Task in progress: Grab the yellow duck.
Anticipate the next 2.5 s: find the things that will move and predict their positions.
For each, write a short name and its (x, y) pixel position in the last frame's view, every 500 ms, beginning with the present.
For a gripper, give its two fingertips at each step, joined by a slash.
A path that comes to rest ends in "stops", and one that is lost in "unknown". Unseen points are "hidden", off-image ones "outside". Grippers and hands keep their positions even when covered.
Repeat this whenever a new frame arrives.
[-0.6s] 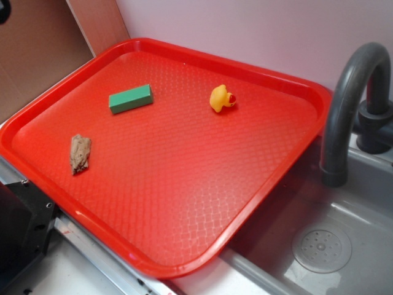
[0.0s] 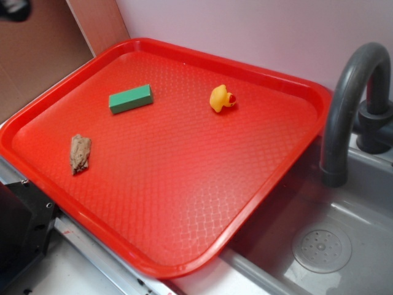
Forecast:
yellow rubber duck: (222, 98) (222, 98) (222, 98) (222, 98) (227, 97) (238, 95)
robot's right gripper: outside/(19, 20) (62, 27)/(110, 25) (155, 59)/(201, 61) (200, 85)/(244, 93) (218, 99)/(261, 109) (229, 107)/(257, 114)

